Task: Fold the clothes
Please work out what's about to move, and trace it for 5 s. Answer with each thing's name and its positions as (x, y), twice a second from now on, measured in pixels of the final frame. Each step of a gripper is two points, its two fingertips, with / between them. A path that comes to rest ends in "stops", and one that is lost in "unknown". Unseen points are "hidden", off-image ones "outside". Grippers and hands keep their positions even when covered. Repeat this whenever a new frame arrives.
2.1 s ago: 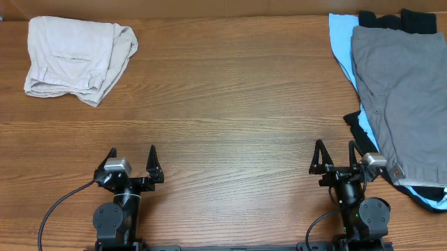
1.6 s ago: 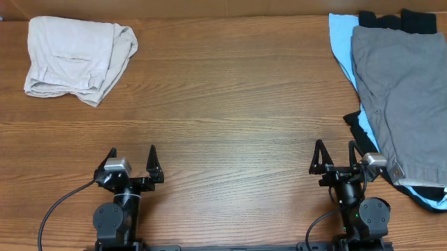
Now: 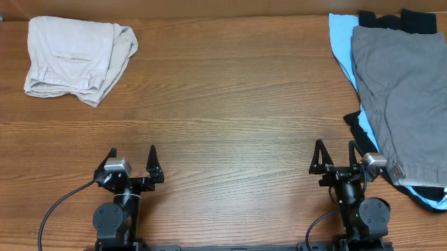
robot's left gripper: (116, 149)/(152, 146) (116, 149)/(152, 146) (116, 149)/(152, 146) (116, 150)/(152, 146) (116, 149)/(152, 146) (111, 141)/(150, 139) (110, 97)/(151, 98) (122, 73)/(160, 75) (141, 61)/(175, 67) (164, 72)/(195, 78) (164, 71)/(194, 79)
robot's right gripper: (319, 141)/(350, 142) (319, 141)/(350, 142) (319, 141)/(350, 142) (319, 141)/(350, 142) (320, 140)/(352, 140) (328, 137)/(362, 136) (342, 110)/(384, 112) (339, 57)/(384, 60) (441, 84)/outside outside outside

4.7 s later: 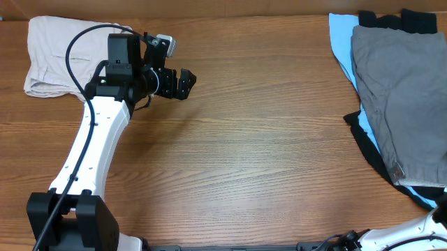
grey shorts: (409, 100) (409, 100) (409, 100) (385, 76) (345, 72) (292, 86) (250, 98) stops
robot's left gripper: (164, 72)/(194, 78) (164, 71)/(194, 78) (172, 72)/(184, 75) (147, 55)/(149, 55) (87, 62)/(97, 60) (80, 64)/(93, 62) (112, 70)/(125, 68) (131, 72)/(146, 70) stops
robot's right gripper: outside outside outside (360, 68)/(360, 68) (227, 93)/(227, 93) (184, 125)/(199, 118) (257, 61)/(282, 57) (272, 73)/(296, 70) (273, 80)/(280, 78) (281, 81)/(282, 81) (288, 95)/(289, 95)

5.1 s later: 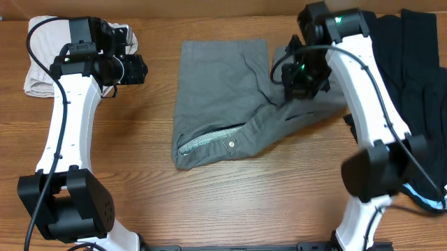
grey shorts: (248, 98) (255, 114) (258, 128) (258, 128) (258, 128) (258, 128) (258, 128) (258, 128) (258, 128) (258, 128) (236, 130)
robot's left gripper: (131, 71)/(146, 70) (132, 75)/(146, 75) (153, 71)/(166, 74) (191, 87)/(200, 91) (184, 107)/(189, 109) (169, 117)/(175, 118) (120, 129)/(133, 126) (148, 84)/(174, 85) (165, 62)/(189, 65) (182, 66)/(197, 71) (163, 88)/(163, 88)
robot's right gripper: (289, 101)/(290, 101) (295, 174)/(312, 177) (278, 151)/(302, 157) (275, 142)/(299, 147) (275, 139)/(297, 144) (275, 139)/(298, 144) (277, 134)/(300, 140) stops

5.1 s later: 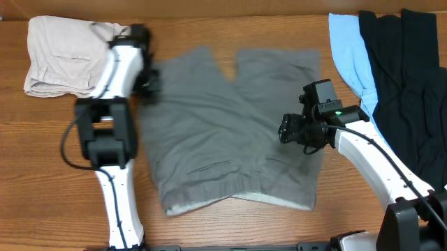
grey shorts: (232, 130) (203, 130) (203, 130) (203, 130) (215, 115) (236, 105) (248, 103) (248, 103) (248, 103) (246, 102) (218, 117)
robot's left gripper: (143, 99)/(143, 99) (109, 119)/(121, 117) (124, 62)/(157, 63) (115, 37)/(151, 38) (118, 36)/(154, 36) (141, 31)/(175, 34) (164, 29)/(194, 36) (183, 48)/(207, 58) (188, 52)/(207, 60) (190, 66)/(190, 66) (151, 104)/(151, 104)
robot's right gripper: (280, 131)/(302, 136) (284, 125)/(303, 131) (285, 153)/(304, 159) (293, 163)/(294, 163) (310, 126)/(310, 126) (329, 70)/(329, 70) (338, 59)/(363, 70) (317, 55)/(340, 63) (316, 54)/(338, 62) (317, 59)/(336, 65) (315, 72)/(332, 81)

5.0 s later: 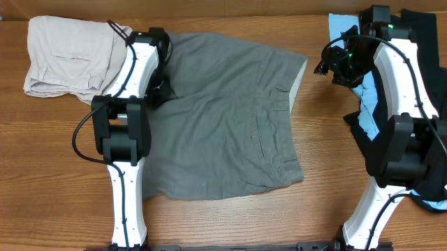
robot's left gripper: (151, 104)/(151, 104) (129, 111)/(159, 111) (117, 71)/(154, 67) (84, 77)/(131, 69) (101, 95)/(146, 86) (119, 136)/(158, 124) (128, 148)/(160, 132) (125, 185)/(149, 163) (128, 205)/(146, 179) (140, 197)/(147, 186) (143, 189)/(144, 189)
robot's right gripper: (315, 72)/(332, 81) (319, 62)/(337, 72) (338, 61)/(363, 73) (325, 101)/(359, 113) (301, 153)/(329, 169) (302, 157)/(329, 176) (300, 150)/(326, 169) (284, 157)/(313, 175) (286, 156)/(315, 175) (288, 158)/(314, 174) (287, 169)/(310, 183)

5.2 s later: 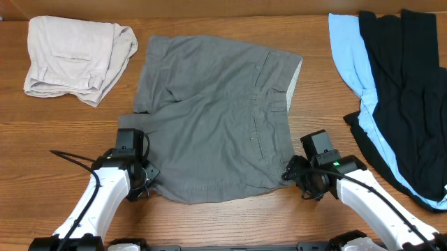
grey shorts: (214, 121) (216, 119) (225, 116) (233, 121) (234, 113) (232, 107) stops
robot's left gripper: (145, 184)/(145, 183) (145, 176)/(146, 176) (129, 134)/(130, 134) (129, 122)/(129, 122) (164, 91)/(164, 91) (183, 59)/(187, 58) (169, 66)/(199, 59) (184, 75)/(184, 75) (214, 92)/(214, 92) (220, 101)/(220, 101) (233, 62)/(234, 62)
robot's right gripper: (285, 174)/(304, 187) (295, 182)/(295, 182) (314, 172)/(314, 172) (322, 176)/(322, 176) (321, 145)/(321, 145) (314, 120)/(315, 121) (302, 96)/(330, 113) (289, 105)/(289, 105) (281, 120)/(281, 120) (279, 119)/(279, 119) (280, 116)/(280, 116)

